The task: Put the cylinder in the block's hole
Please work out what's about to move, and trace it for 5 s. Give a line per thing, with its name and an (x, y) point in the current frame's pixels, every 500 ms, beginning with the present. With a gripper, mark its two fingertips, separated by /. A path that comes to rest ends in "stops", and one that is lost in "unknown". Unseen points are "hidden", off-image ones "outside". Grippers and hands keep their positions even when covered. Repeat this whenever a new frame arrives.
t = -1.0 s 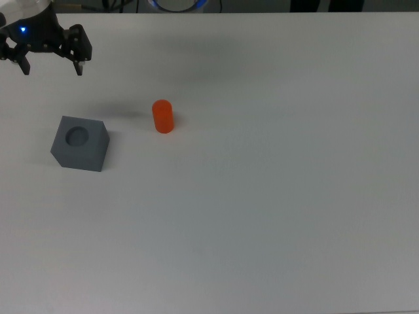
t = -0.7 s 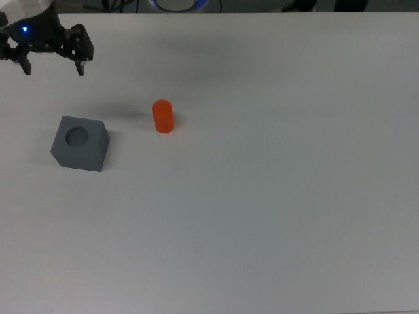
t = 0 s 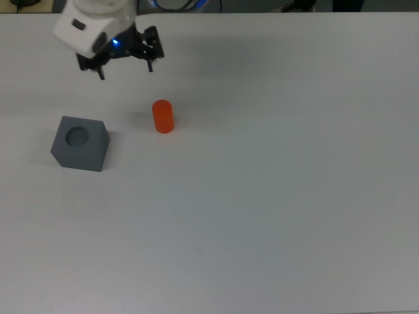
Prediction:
orange cylinder: (163, 116) (163, 116) (163, 116) (152, 121) (85, 116) (68, 115) (72, 117) (72, 118) (70, 124) (71, 127) (71, 128)
gripper: (104, 76)/(148, 68) (138, 100)/(176, 90) (149, 113)/(178, 104) (150, 116)/(170, 110) (61, 105)/(86, 104) (54, 105)/(78, 104) (62, 109)/(85, 109) (58, 109)/(82, 108) (57, 115)/(80, 115) (47, 115)/(82, 114) (25, 71)/(76, 71)

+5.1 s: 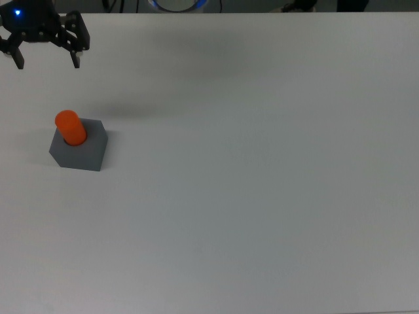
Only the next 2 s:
gripper: (23, 65)/(76, 65) (39, 65)/(89, 63) (56, 72)/(105, 67) stops

